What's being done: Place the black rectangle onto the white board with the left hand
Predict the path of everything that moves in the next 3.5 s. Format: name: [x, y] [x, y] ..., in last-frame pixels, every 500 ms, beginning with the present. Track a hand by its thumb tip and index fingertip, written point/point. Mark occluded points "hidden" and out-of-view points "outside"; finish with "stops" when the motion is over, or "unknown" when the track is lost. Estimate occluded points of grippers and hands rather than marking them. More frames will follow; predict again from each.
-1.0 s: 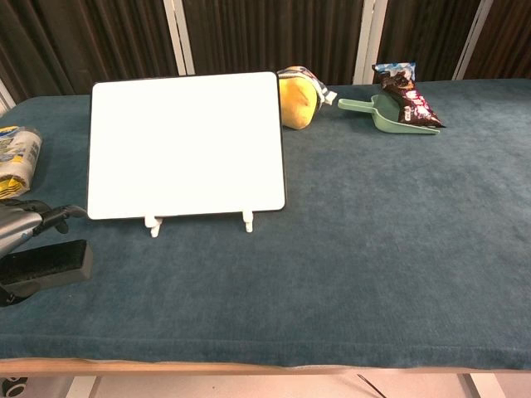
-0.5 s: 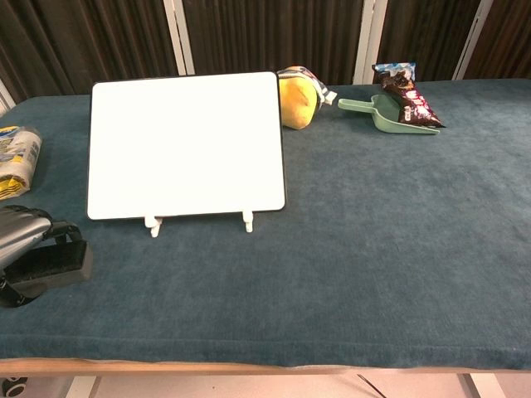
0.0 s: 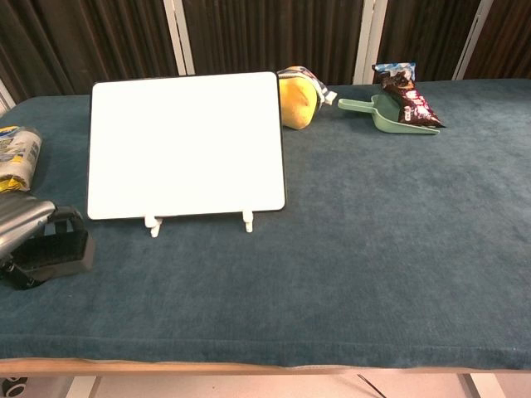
black rectangular eraser: [50, 256] [108, 148] [155, 105] [167, 109] [162, 116] stops
left robot hand: [50, 272]/[80, 231] [115, 168]/[135, 119] [166, 125]/[182, 78] [179, 127]/[196, 87] [173, 133]/[192, 91] [171, 141]/[195, 82] [130, 155]/[159, 67] [64, 164]/[96, 62]

